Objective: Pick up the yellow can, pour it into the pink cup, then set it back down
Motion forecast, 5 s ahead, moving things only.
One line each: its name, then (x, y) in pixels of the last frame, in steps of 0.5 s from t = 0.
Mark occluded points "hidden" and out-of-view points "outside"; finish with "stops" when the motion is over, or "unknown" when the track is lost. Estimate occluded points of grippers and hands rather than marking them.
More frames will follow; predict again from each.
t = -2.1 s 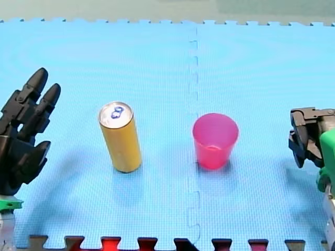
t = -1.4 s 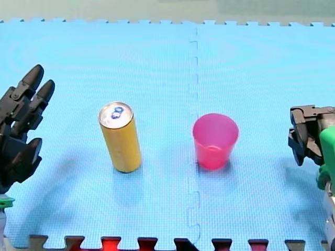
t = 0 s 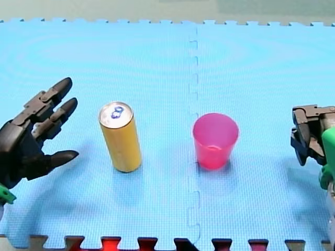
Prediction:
robot's left hand: (74, 122) (96, 127) (102, 132) (105, 132) (113, 135) (115, 136) (126, 135) (131, 130) (131, 130) (135, 124) (135, 126)
robot's right hand: (296, 148) (297, 149) (298, 150) (298, 152) (300, 152) (302, 151) (303, 152) (305, 153) (306, 154) (306, 156) (304, 157)

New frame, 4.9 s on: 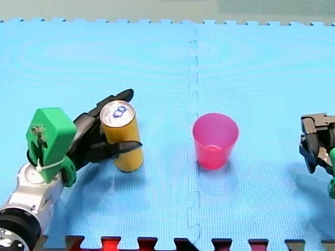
yellow can: (123, 136) (123, 132) (119, 128) (115, 115) (132, 102) (153, 89) (168, 79) (176, 73) (185, 69) (189, 73) (189, 75)
robot's left hand: (135, 125) (138, 130) (134, 129) (129, 122) (147, 87) (166, 87) (177, 86) (179, 77) (185, 69) (188, 78) (188, 78)
robot's right hand: (304, 157) (301, 156) (300, 155) (298, 156) (293, 156) (289, 156) (284, 156) (280, 156) (278, 155) (277, 156) (278, 158)

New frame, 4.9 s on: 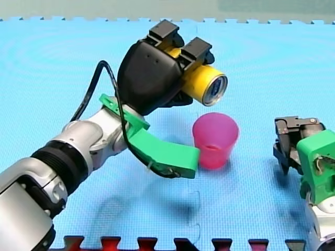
yellow can: (189, 75) (188, 75) (185, 74) (184, 72) (182, 72) (180, 71) (176, 68) (170, 64) (163, 60) (143, 75) (121, 95)
robot's left hand: (189, 78) (187, 78) (185, 77) (183, 75) (180, 74) (177, 73) (177, 73) (176, 73) (171, 63) (164, 79) (141, 93)

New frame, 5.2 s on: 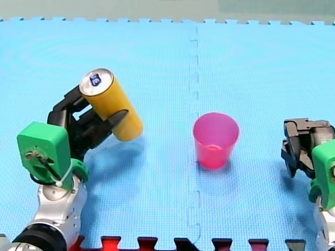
yellow can: (111, 105) (115, 114) (121, 124) (127, 132) (128, 134) stops
robot's left hand: (126, 102) (126, 118) (132, 123) (138, 131) (141, 135) (142, 138) (132, 135) (125, 133) (120, 127) (94, 129) (88, 130)
robot's right hand: (285, 160) (294, 160) (297, 159) (296, 158) (298, 159) (298, 159) (298, 159) (298, 160) (297, 160) (297, 158) (297, 156)

